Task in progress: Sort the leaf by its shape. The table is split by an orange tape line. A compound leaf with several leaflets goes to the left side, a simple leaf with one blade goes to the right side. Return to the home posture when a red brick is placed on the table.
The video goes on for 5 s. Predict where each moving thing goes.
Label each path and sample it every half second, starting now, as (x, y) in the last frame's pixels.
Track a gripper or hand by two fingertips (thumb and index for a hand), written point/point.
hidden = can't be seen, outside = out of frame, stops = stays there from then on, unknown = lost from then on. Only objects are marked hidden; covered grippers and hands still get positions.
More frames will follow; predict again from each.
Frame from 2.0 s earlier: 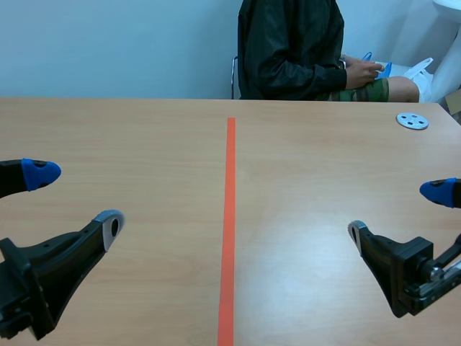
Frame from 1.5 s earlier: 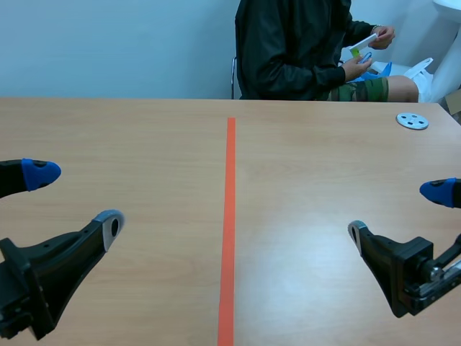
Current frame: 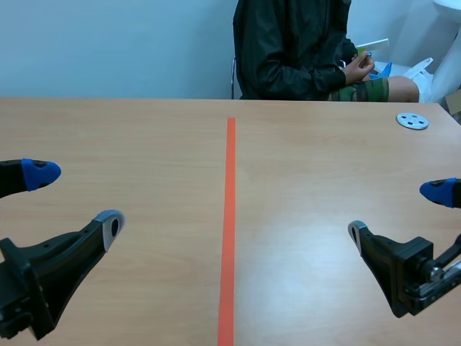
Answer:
white leaf card with green clip: (372, 46) (367, 37) (289, 101) (228, 243) (230, 247) (230, 247) (230, 247) (230, 247) (230, 247) (230, 247) (239, 236)
hand on the left: (366, 53)/(371, 57) (354, 45)/(364, 50) (277, 98)/(282, 110) (239, 225)/(211, 234) (253, 182)/(225, 202) (313, 115)/(302, 127) (361, 61)/(364, 68) stops
hand on the right: outside (371, 77)/(384, 76) (393, 76)/(409, 83) (395, 82)/(413, 90) (393, 83)/(410, 92) (377, 72)/(382, 83) (365, 64)/(360, 76) stops
robot's right gripper: (358, 224)/(425, 191) (358, 224)/(425, 191) (358, 224)/(425, 191) (358, 224)/(425, 191) (358, 225)/(425, 192) (351, 217)/(411, 182) (295, 246)/(339, 210) (244, 277)/(281, 229) (211, 268)/(248, 219) (217, 255)/(233, 233) (225, 246)/(227, 244)

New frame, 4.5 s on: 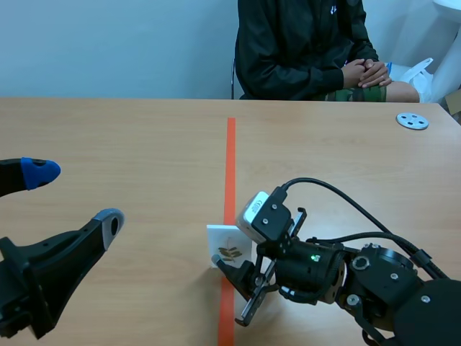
white leaf card with green clip: (230, 247) (237, 237) (263, 208) (367, 168) (418, 163) (426, 162) (421, 177) (417, 186) (415, 189) stops
hand on the left: (364, 60)/(366, 68) (364, 60)/(366, 68) (364, 60)/(366, 68) (364, 60)/(366, 68) (364, 60)/(366, 68) (364, 60)/(366, 68) (364, 59)/(368, 67) (364, 59)/(370, 67) (366, 60)/(372, 68) (366, 60)/(373, 68) (369, 58)/(378, 61)
hand on the right: (367, 63)/(361, 79) (367, 63)/(361, 79) (367, 63)/(361, 79) (367, 63)/(361, 79) (367, 63)/(361, 79) (367, 63)/(361, 79) (385, 73)/(387, 79) outside outside outside (391, 35)/(402, 32)
robot's right gripper: (217, 255)/(234, 233) (225, 246)/(227, 244) (257, 207)/(259, 205) (361, 164)/(364, 162) (417, 161)/(420, 160) (426, 157)/(429, 157) (412, 166)/(415, 166) (410, 181)/(426, 181) (411, 168)/(453, 170) (399, 150)/(460, 144) (351, 182)/(406, 159)

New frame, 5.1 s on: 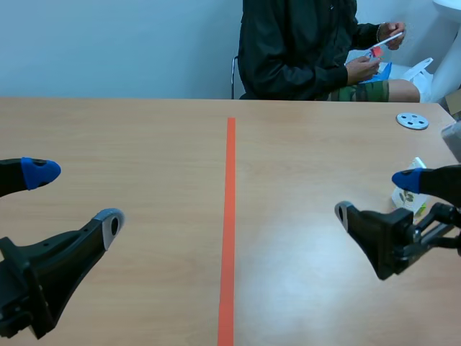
white leaf card with red clip: (385, 43) (351, 43) (346, 56) (339, 50) (281, 130) (232, 237) (227, 249) stops
hand on the left: (370, 58)/(380, 60) (340, 50)/(349, 54) (335, 63)/(347, 65) (332, 59)/(348, 61) (281, 131)/(275, 145) (249, 209)/(220, 224) (289, 156)/(263, 167) (350, 59)/(359, 65) (350, 63)/(359, 68) stops
hand on the right: (391, 35)/(402, 32) (365, 30)/(364, 37) (393, 81)/(398, 89) (394, 79)/(398, 88) (396, 82)/(400, 92) (400, 81)/(404, 92) (407, 69)/(413, 78) outside outside outside outside
robot's right gripper: (342, 206)/(394, 180) (329, 242)/(372, 211) (316, 200)/(370, 166) (315, 199)/(369, 165) (315, 199)/(369, 165) (315, 199)/(369, 165) (315, 199)/(369, 166) (292, 233)/(342, 189) (273, 253)/(313, 210) (229, 263)/(266, 217) (205, 275)/(236, 228)

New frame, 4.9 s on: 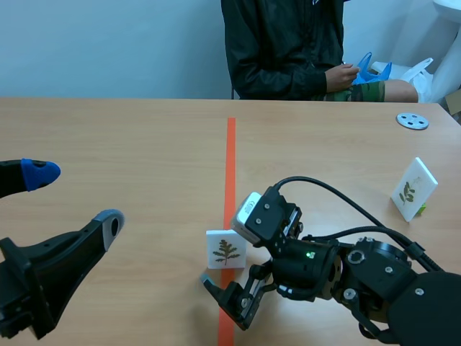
white leaf card with red clip: (227, 249) (227, 249) (225, 249) (279, 225) (341, 212) (398, 215) (409, 217) (418, 218) (417, 219) (416, 219) hidden
hand on the left: (352, 65)/(359, 69) (352, 64)/(360, 68) (352, 64)/(360, 68) (352, 64)/(360, 68) (352, 64)/(360, 68) (353, 64)/(361, 68) (352, 65)/(360, 69) (355, 66)/(362, 70) (366, 69)/(373, 74) (364, 69)/(372, 74) (360, 54)/(369, 57)
hand on the right: outside outside outside outside outside outside outside (377, 25)/(385, 19) outside outside (384, 11)/(391, 6)
robot's right gripper: (204, 275)/(239, 224) (214, 262)/(229, 239) (223, 251)/(225, 248) (258, 222)/(260, 219) (365, 203)/(368, 201) (392, 214)/(395, 213) (410, 205)/(413, 205) (415, 217)/(419, 216) (400, 214)/(426, 212) (403, 174)/(460, 164) (366, 173)/(423, 145)

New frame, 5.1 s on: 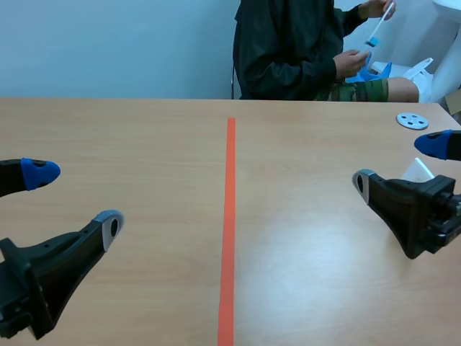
tall white leaf card with blue clip: (380, 24) (354, 36) (323, 44) (230, 137) (225, 232) (225, 233) stops
hand on the left: (359, 51)/(369, 53) (336, 45)/(349, 48) (312, 61)/(325, 66) (232, 155)/(232, 179) (245, 234)/(212, 241) (280, 181)/(260, 188) (316, 129)/(307, 135) (352, 76)/(354, 82) (355, 79)/(356, 85) (352, 78)/(355, 86) (354, 72)/(359, 78)
hand on the right: (384, 11)/(391, 6) (373, 16)/(372, 23) (406, 72)/(419, 78) (400, 84)/(406, 94) (403, 86)/(411, 97) (385, 81)/(392, 91) (368, 76)/(373, 84) (350, 71)/(354, 77) outside (369, 78)/(375, 74) (370, 62)/(373, 63)
robot's left gripper: (58, 176)/(114, 212) (58, 176)/(114, 212) (58, 176)/(114, 212) (59, 176)/(114, 212) (59, 176)/(114, 212) (63, 187)/(117, 226) (93, 211)/(139, 253) (143, 233)/(181, 274) (189, 231)/(226, 270) (204, 221)/(240, 257) (215, 230)/(229, 244)
robot's right gripper: (362, 174)/(418, 143) (320, 197)/(372, 164) (319, 197)/(372, 164) (320, 197)/(372, 164) (321, 195)/(374, 163) (321, 195)/(374, 164) (321, 195)/(374, 164) (322, 200)/(375, 166) stops

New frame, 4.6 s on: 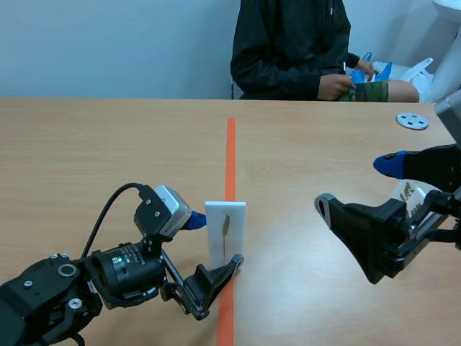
tall white leaf card with blue clip: (225, 235) (227, 236) (229, 237) (164, 208) (100, 179) (35, 151) (9, 159) (8, 166) (11, 175) (13, 179) (13, 180)
hand on the left: (352, 78)/(354, 86) (354, 70)/(360, 76) (357, 62)/(365, 66) stops
hand on the right: (369, 78)/(375, 74) (370, 58)/(372, 60) (372, 37)/(369, 46) outside outside outside (405, 79)/(403, 91) (402, 85)/(400, 96) stops
robot's left gripper: (209, 225)/(237, 254) (218, 229)/(232, 243) (234, 237)/(240, 243) (232, 219)/(232, 220) (105, 126)/(105, 126) (43, 151)/(43, 151) (12, 156)/(13, 156) (16, 167)/(17, 167) (18, 174)/(19, 174) (17, 177)/(19, 177) (7, 178)/(29, 176)

